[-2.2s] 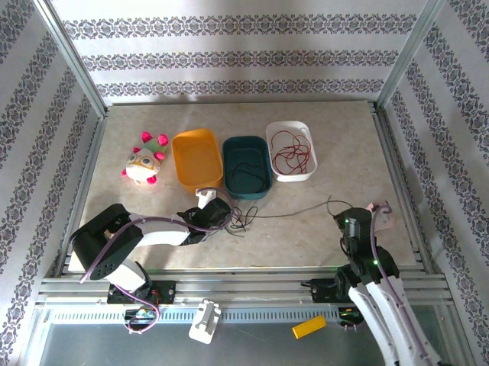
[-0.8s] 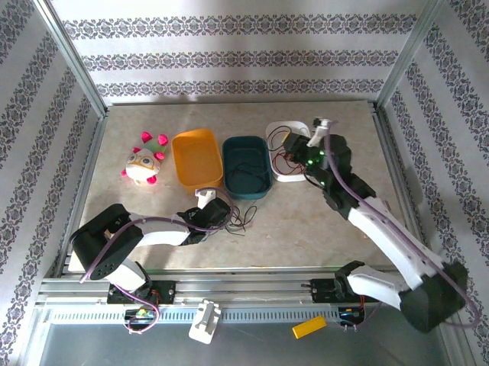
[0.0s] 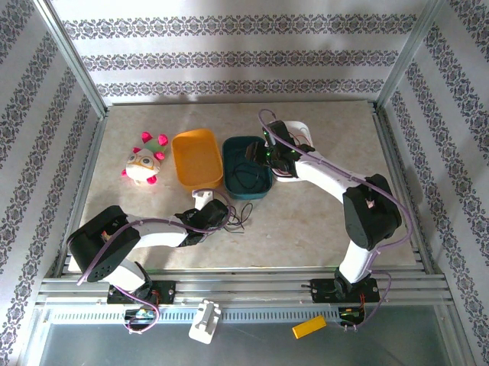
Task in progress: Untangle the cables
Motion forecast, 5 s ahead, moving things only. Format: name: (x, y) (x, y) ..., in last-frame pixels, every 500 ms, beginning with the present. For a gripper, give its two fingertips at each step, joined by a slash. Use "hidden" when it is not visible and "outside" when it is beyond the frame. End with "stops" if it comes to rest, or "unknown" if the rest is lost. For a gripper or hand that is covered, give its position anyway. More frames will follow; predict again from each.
black cable: (238, 217) (238, 217) (238, 217) (240, 219) (263, 210) (288, 192) (274, 185) (261, 180) (249, 177) stops
robot's right gripper: (251, 154)/(263, 157) (252, 165)/(265, 166) (246, 205)/(258, 205) (251, 216)/(251, 216) (283, 204)/(283, 204) (339, 195)/(339, 196) (314, 182)/(314, 182) (283, 169)/(283, 169) (263, 153)/(270, 156) (245, 176)/(256, 177) (231, 227)/(242, 224)

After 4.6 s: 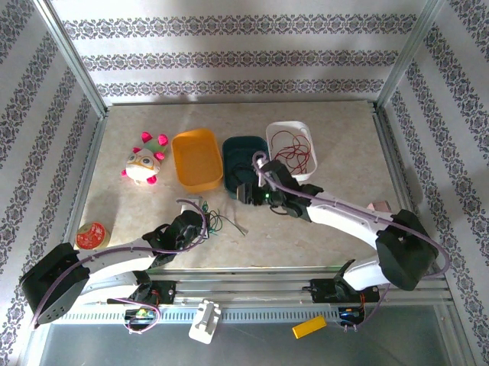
black cable: (219, 221) (228, 220) (236, 218) (262, 196) (293, 168) (267, 172) (246, 174) stops
green cable: (210, 218) (212, 220) (213, 222) (214, 219) (215, 216) (214, 216) (214, 216) (213, 216) (213, 216) (219, 211) (224, 206)
green cable: (211, 220) (213, 222) (214, 224) (215, 221) (216, 218) (216, 218) (215, 218) (214, 218) (216, 218) (227, 213) (238, 208)
robot's left gripper: (205, 215)/(206, 215) (207, 216)/(208, 216) (206, 215)/(209, 216) (203, 219)/(207, 220) (204, 220)/(208, 220) (197, 214)/(206, 214) (185, 208)/(203, 207) (188, 214)/(204, 211) (194, 212)/(206, 210) (200, 208)/(200, 208) (202, 210)/(202, 210)
robot's right gripper: (240, 192)/(250, 191) (231, 231)/(242, 226) (249, 226)/(249, 226) (291, 197)/(291, 197) (309, 178)/(309, 178) (274, 155)/(274, 155) (248, 177)/(259, 179) (221, 223)/(231, 220) (211, 221)/(220, 218) (221, 218)/(221, 218) (257, 214)/(257, 214)

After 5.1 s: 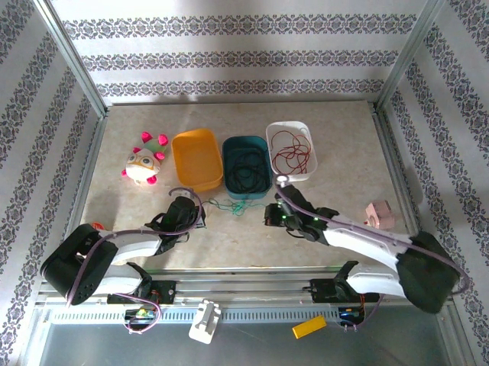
green cable: (225, 205) (241, 209) (215, 209) (222, 213) stops
green cable: (241, 207) (266, 210) (220, 214) (225, 219) (225, 219) (226, 219) (227, 221) stops
robot's left gripper: (201, 210)/(201, 210) (204, 211)/(204, 211) (189, 210)/(189, 210) (198, 216)/(198, 216) (199, 216)/(199, 216) (199, 216)/(199, 216) (199, 216)/(199, 216) (193, 216)/(193, 216) (200, 214)/(200, 214) (204, 214)/(204, 214) (204, 215)/(204, 215)
robot's right gripper: (267, 212)/(267, 212) (305, 217)/(305, 218) (329, 229)/(330, 229) (257, 218)/(267, 218) (234, 215)/(243, 213) (240, 212)/(247, 212) (244, 213)/(244, 213) (287, 208)/(287, 208) (260, 214)/(270, 214) (212, 231)/(223, 225) (221, 234)/(231, 227)

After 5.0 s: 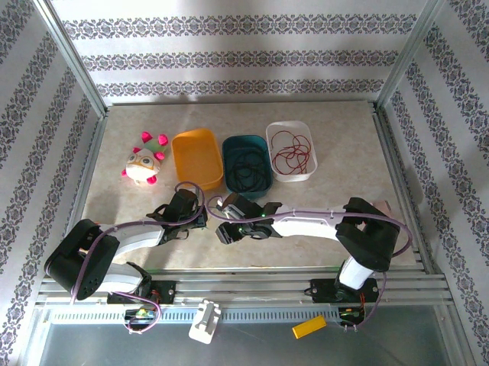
green cable: (225, 214) (233, 210) (240, 206) (249, 205) (256, 214) (241, 197) (236, 186) (238, 182) (239, 181) (239, 183) (227, 195)
green cable: (230, 222) (247, 215) (264, 208) (283, 205) (304, 218) (312, 210) (309, 203) (305, 198) (305, 207) (305, 214) (305, 214)
robot's left gripper: (204, 215)/(204, 215) (204, 215)/(205, 215) (203, 214)/(203, 214) (207, 214)/(207, 214) (199, 212)/(199, 212) (189, 204)/(189, 204) (189, 183)/(190, 183) (193, 184)/(193, 184) (198, 186)/(198, 186) (198, 188)/(198, 188) (203, 189)/(203, 189)
robot's right gripper: (221, 234)/(231, 227) (224, 235)/(228, 232) (257, 203)/(257, 203) (310, 209)/(310, 210) (335, 227)/(335, 227) (343, 229)/(343, 229) (333, 222)/(333, 222) (309, 199)/(320, 206) (264, 190)/(274, 193) (257, 183)/(259, 184) (229, 194)/(230, 194)

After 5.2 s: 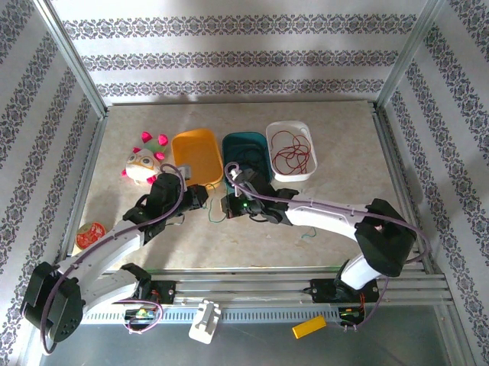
green cable: (219, 201) (221, 197) (215, 184) (206, 170) (198, 158) stops
green cable: (305, 214) (305, 214) (305, 214) (305, 214) (305, 214) (303, 213) (301, 212) (298, 211) (295, 210) (295, 211) (295, 216)
robot's left gripper: (207, 190)/(207, 190) (207, 186)/(207, 186) (187, 172)/(187, 172) (176, 157)/(176, 157) (180, 151)/(199, 139) (225, 162)/(248, 163) (250, 200)/(269, 208) (254, 198)/(273, 207) (261, 202)/(279, 209) (273, 199)/(291, 203) (283, 204)/(290, 205)
robot's right gripper: (223, 204)/(223, 204) (214, 197)/(223, 196) (245, 184)/(256, 185) (259, 194)/(271, 195) (266, 194)/(278, 196) (302, 205)/(315, 212) (307, 224)/(309, 225) (299, 216)/(310, 220) (292, 213)/(301, 217) (306, 204)/(313, 210) (308, 208)/(316, 214)

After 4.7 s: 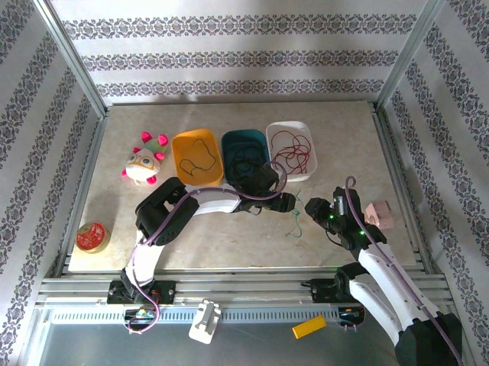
green cable: (295, 212) (296, 218) (286, 221) (278, 221) (272, 215) (270, 208) (270, 203) (280, 201) (304, 197) (291, 196) (270, 193)
robot's left gripper: (275, 201)/(291, 204) (288, 205)/(288, 205) (279, 211)/(279, 212) (273, 209)/(273, 209) (265, 200)/(265, 200) (261, 198)/(263, 199) (259, 196)/(264, 199) (263, 194)/(264, 194) (254, 194)/(254, 194) (259, 192)/(265, 196) (264, 194)/(266, 195)
robot's right gripper: (308, 205)/(316, 211) (308, 209)/(316, 215) (291, 212)/(299, 217) (274, 215)/(276, 216) (264, 216)/(269, 217) (266, 212)/(266, 212) (267, 207)/(268, 207) (271, 204)/(271, 204) (304, 201)/(304, 201) (286, 203)/(286, 203) (268, 199)/(268, 199)

